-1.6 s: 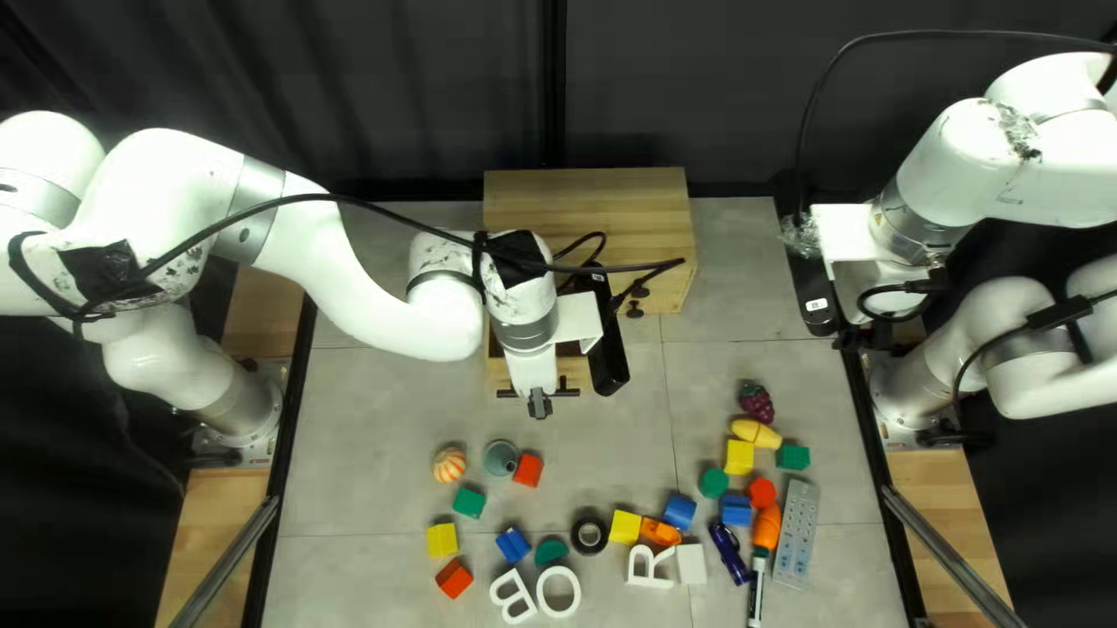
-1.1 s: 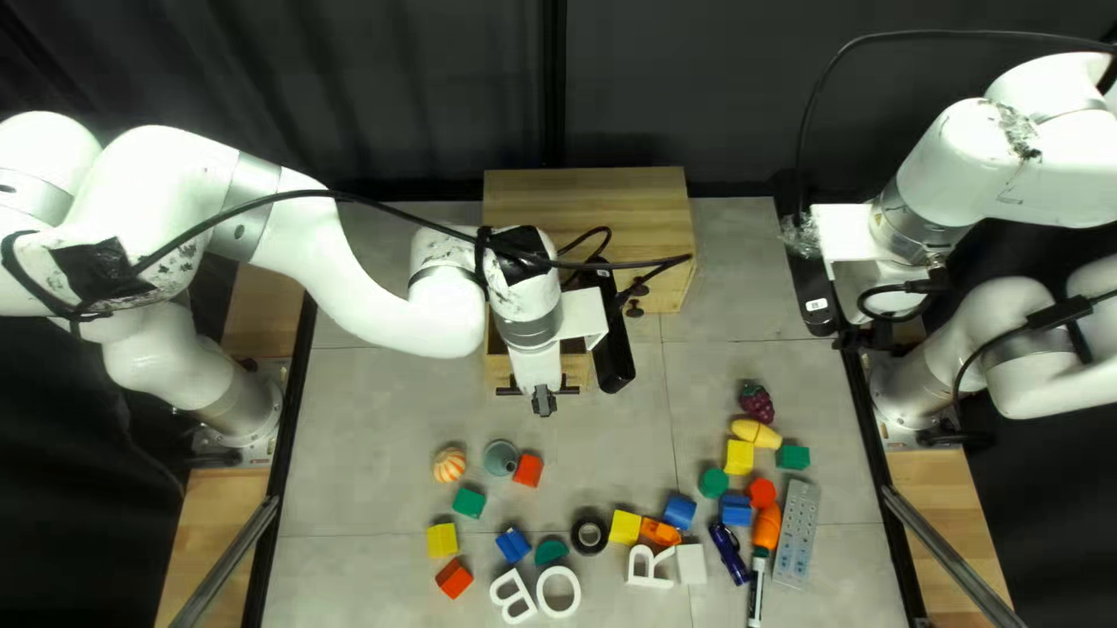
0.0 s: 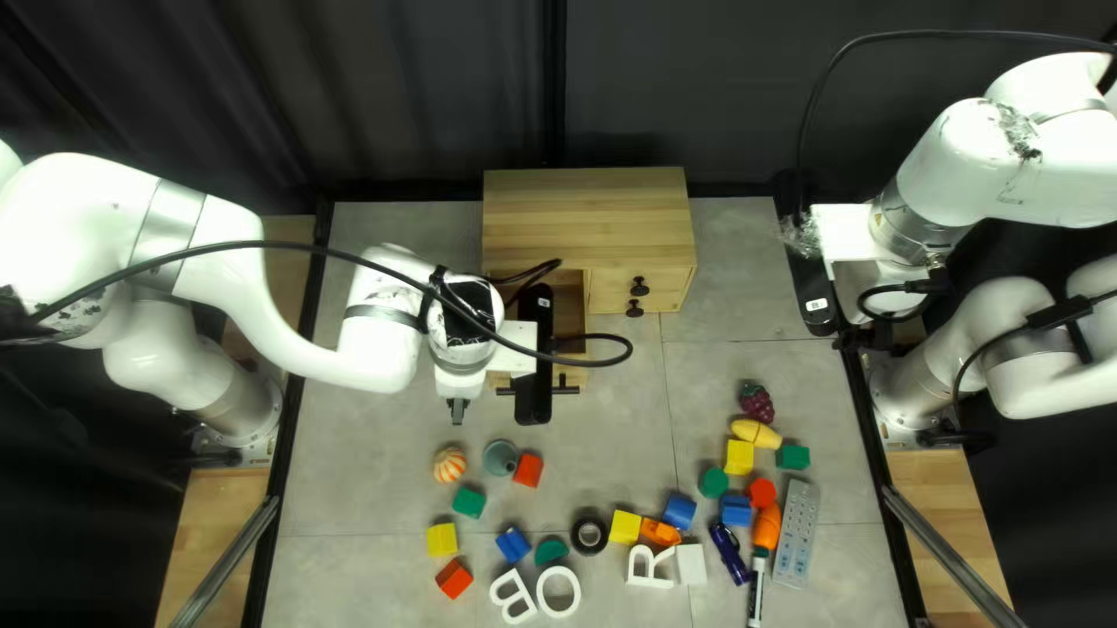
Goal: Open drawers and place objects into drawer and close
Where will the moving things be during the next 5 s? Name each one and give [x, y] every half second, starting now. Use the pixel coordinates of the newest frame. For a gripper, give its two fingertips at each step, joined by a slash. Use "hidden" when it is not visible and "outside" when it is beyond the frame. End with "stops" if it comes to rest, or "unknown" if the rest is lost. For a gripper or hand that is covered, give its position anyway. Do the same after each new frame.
left gripper: [457, 424]/[461, 373] [464, 426]/[467, 376] [471, 429]/[473, 378] [495, 429]/[496, 377] [524, 428]/[524, 376] [554, 426]/[553, 374] [583, 426]/[580, 375] [598, 438]/[596, 386] [606, 438]/[605, 387] [604, 432]/[602, 382] [601, 429]/[600, 380]

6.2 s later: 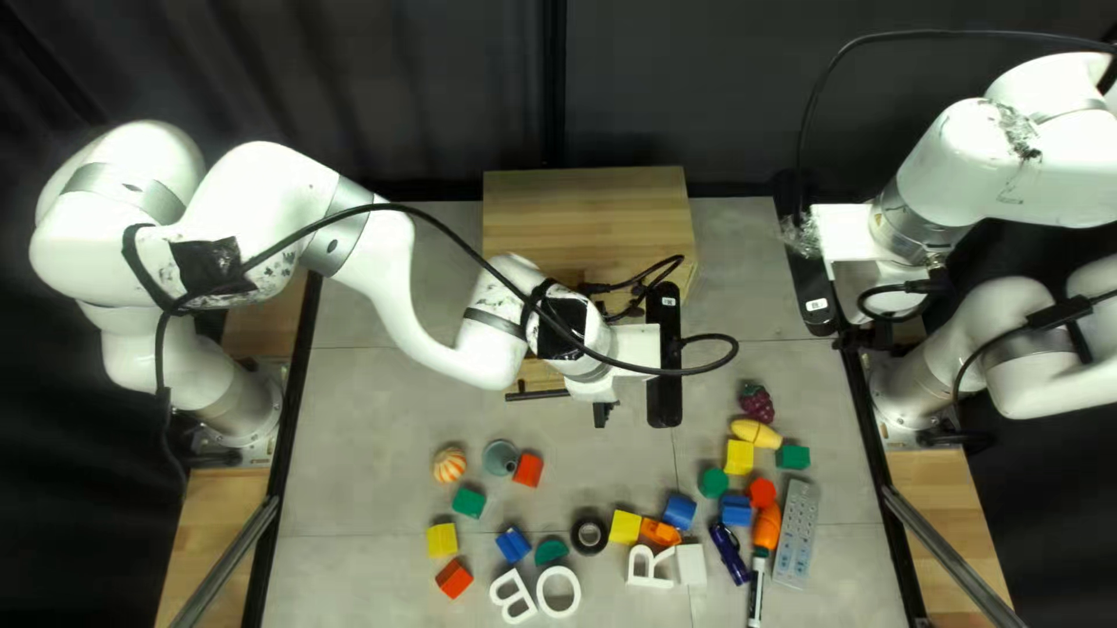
left gripper: [599, 427]/[597, 379] [598, 428]/[596, 380] [588, 426]/[586, 378] [566, 419]/[563, 373] [553, 416]/[549, 373] [551, 418]/[548, 380] [550, 420]/[546, 387] [548, 424]/[545, 391] [546, 429]/[545, 396] stops

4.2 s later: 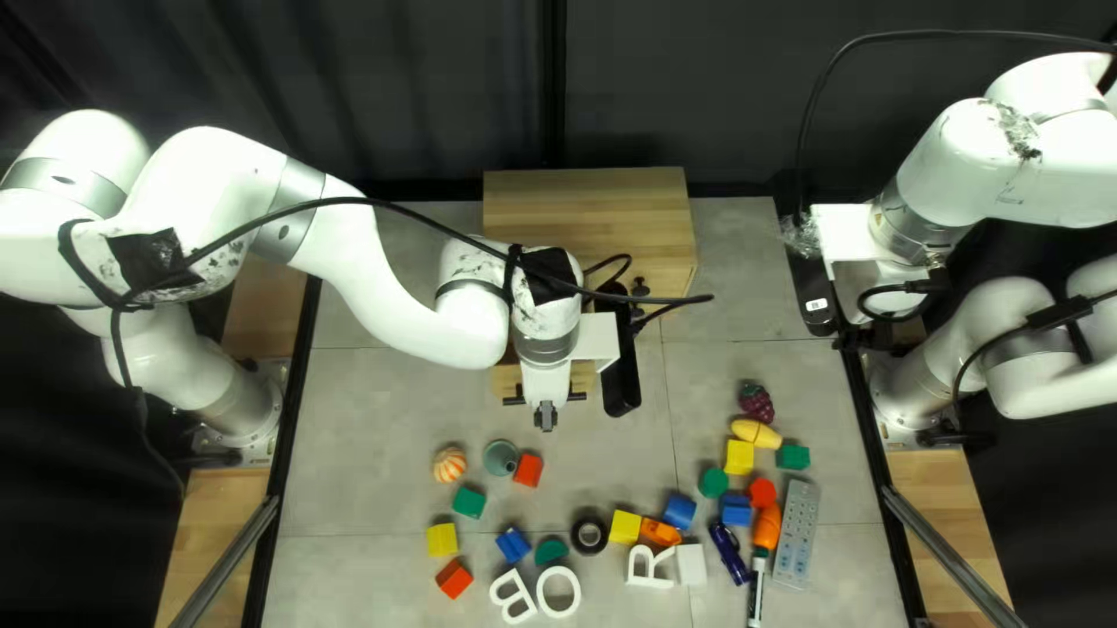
left gripper: [546, 431]/[545, 398] [545, 433]/[543, 401] [545, 435]/[543, 403] [535, 456]/[536, 415] [518, 490]/[525, 436] [433, 525]/[462, 473] [415, 567]/[450, 509] [410, 553]/[447, 500] [408, 536]/[447, 486] [410, 523]/[450, 474] [416, 520]/[454, 470]

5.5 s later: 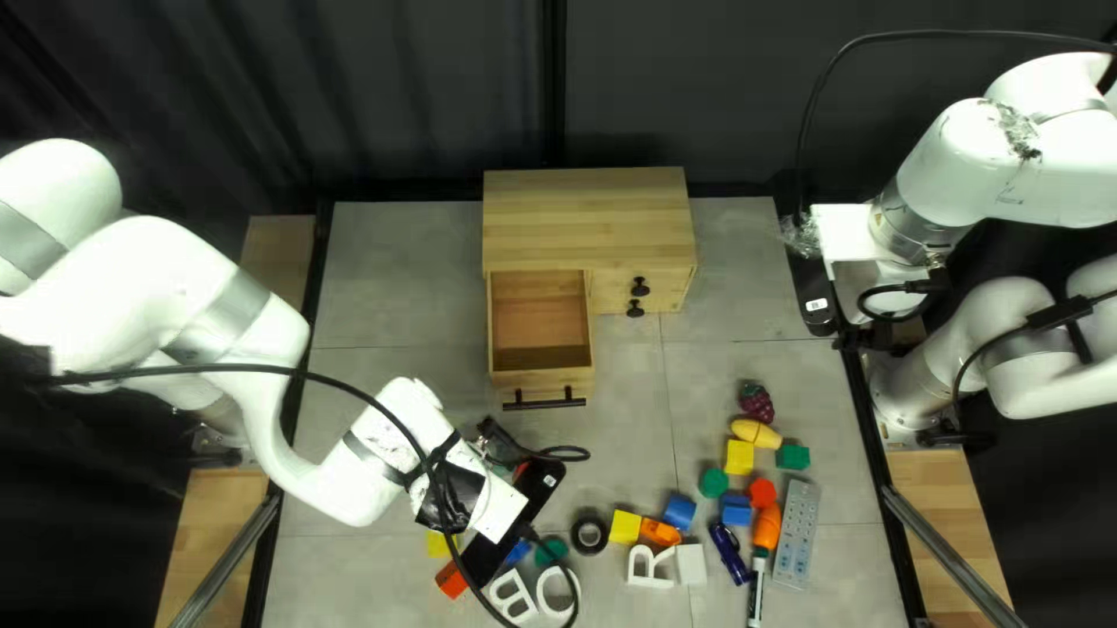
grey-green round toy: [501, 457] hidden hidden [524, 447] stops
left gripper: [422, 516]/[459, 466] [454, 513]/[488, 461] [412, 506]/[442, 452] [410, 465]/[424, 408] [412, 440]/[417, 382] [408, 423]/[409, 368] [402, 418]/[400, 364] [394, 413]/[393, 363] stops

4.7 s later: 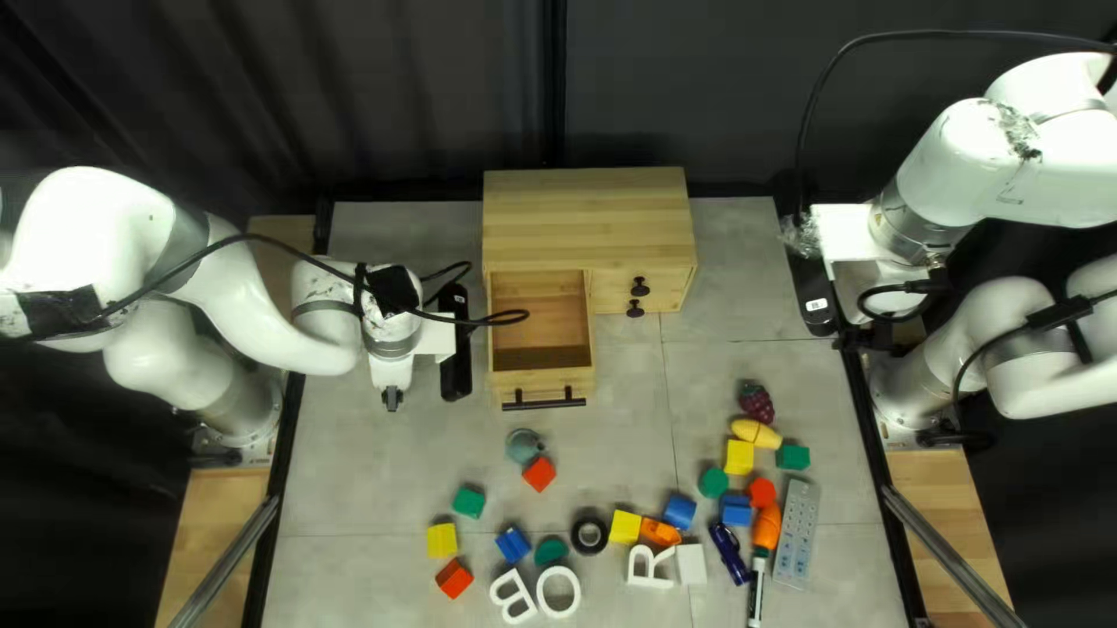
left gripper: [393, 410]/[391, 361] [393, 411]/[392, 364] [395, 406]/[393, 364] [421, 395]/[419, 357] [477, 386]/[475, 347] [515, 395]/[518, 346] [482, 449]/[493, 393] [418, 530]/[440, 474] [365, 588]/[394, 529] stops

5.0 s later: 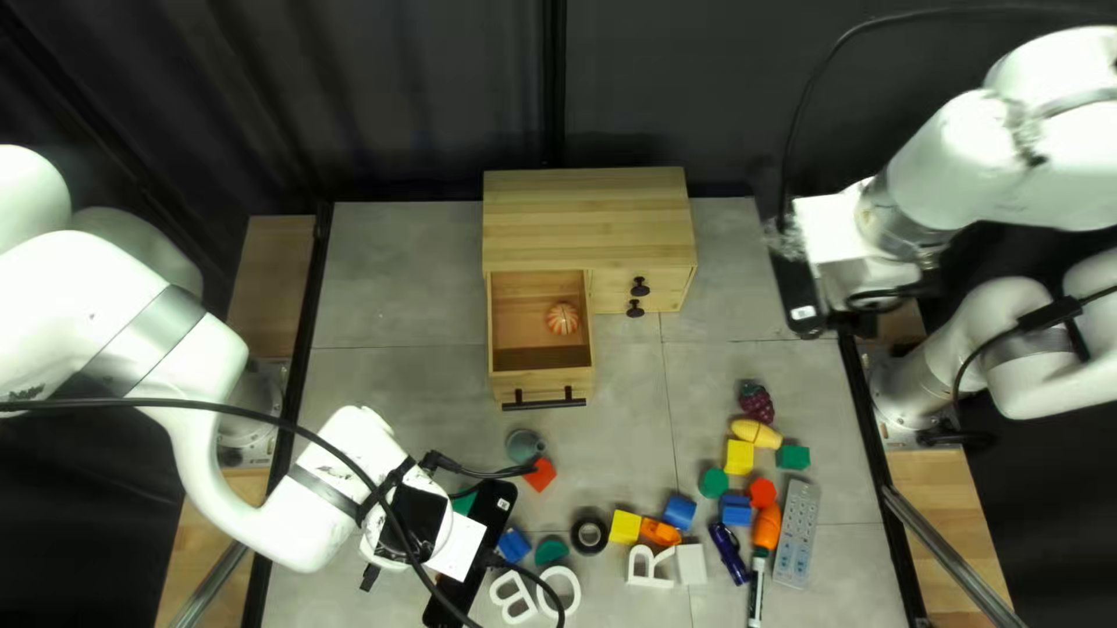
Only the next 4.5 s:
left gripper: [365, 590]/[394, 530] [365, 590]/[394, 530] [365, 590]/[394, 530] [365, 590]/[394, 530] [365, 590]/[394, 530] [385, 609]/[418, 549] [380, 625]/[417, 597] [374, 627]/[411, 598] [376, 620]/[408, 570] [392, 612]/[411, 555]
right gripper: [833, 331]/[822, 286] [779, 237]/[775, 197] [777, 199]/[775, 162] stops

